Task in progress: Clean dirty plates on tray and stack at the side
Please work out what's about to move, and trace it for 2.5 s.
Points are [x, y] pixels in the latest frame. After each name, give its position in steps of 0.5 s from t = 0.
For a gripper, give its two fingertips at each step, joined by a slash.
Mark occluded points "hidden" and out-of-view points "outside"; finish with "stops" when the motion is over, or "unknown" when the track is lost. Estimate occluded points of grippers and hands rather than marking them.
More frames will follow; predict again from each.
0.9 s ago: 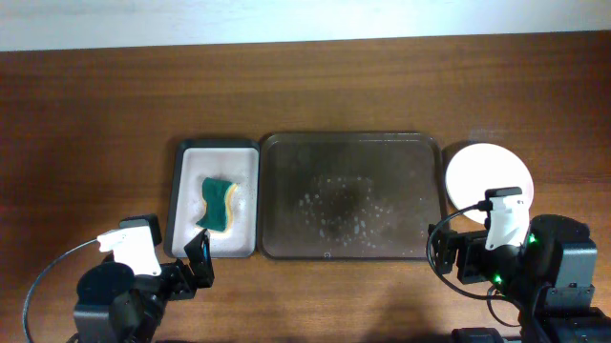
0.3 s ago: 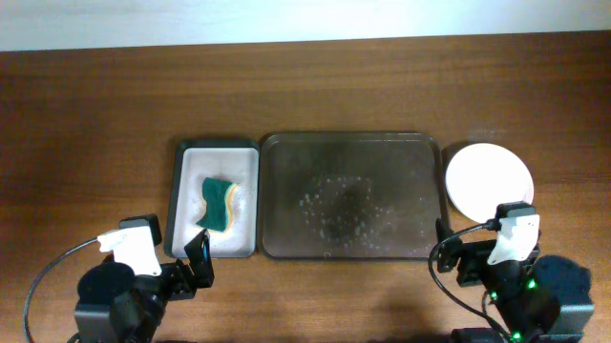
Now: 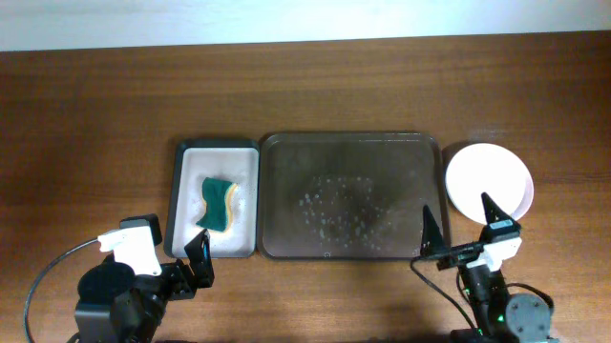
robot's left gripper: [152, 240]/[206, 233] [152, 240]/[206, 233] [152, 240]/[206, 233] [154, 239]/[204, 231] [158, 220]/[208, 217] [160, 220]/[210, 218]
robot's right gripper: [427, 206]/[480, 194] [413, 214]/[462, 202] stops

